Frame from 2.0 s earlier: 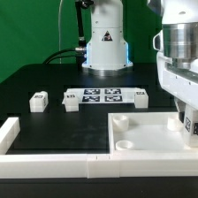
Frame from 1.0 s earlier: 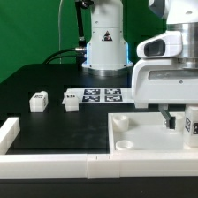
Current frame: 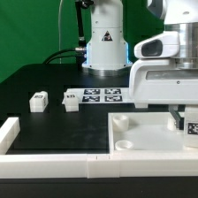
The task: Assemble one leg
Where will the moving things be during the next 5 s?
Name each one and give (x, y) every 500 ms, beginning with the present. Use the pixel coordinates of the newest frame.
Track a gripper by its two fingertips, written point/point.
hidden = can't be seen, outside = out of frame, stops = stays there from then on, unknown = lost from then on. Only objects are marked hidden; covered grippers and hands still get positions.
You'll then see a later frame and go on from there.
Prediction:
gripper: (186, 129)/outside (188, 127)/outside (191, 126)/(196, 132) (185, 123)/outside (175, 126)/outside (170, 129)/outside (182, 129)/outside (185, 128)/outside (188, 127)/(196, 133) (186, 125)/outside (178, 124)/outside

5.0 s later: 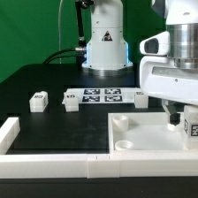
white table leg with tags: (193, 129) (193, 129) (191, 129) (188, 128) (189, 128) (192, 128) (192, 128) (191, 128) (191, 128) (190, 127) (184, 127)
white square tabletop: (154, 138) (154, 138) (153, 138) (151, 137) (151, 137) (153, 137) (153, 137) (152, 137) (152, 137) (151, 136) (148, 135)
gripper: (178, 124)/outside (170, 130)/outside (176, 130)/outside (180, 129)/(196, 131) (187, 128)/outside (191, 127)/outside (182, 124)/outside (174, 128)/outside (174, 130)/outside (182, 129)/outside (176, 128)/(193, 130)

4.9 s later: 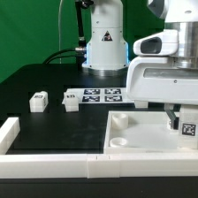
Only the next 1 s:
white table leg with tags: (189, 127) (164, 125) (164, 125)
white square tabletop: (151, 136) (139, 130) (138, 131)
gripper: (180, 128)/(196, 130) (160, 125)/(175, 130) (150, 121)/(179, 133)

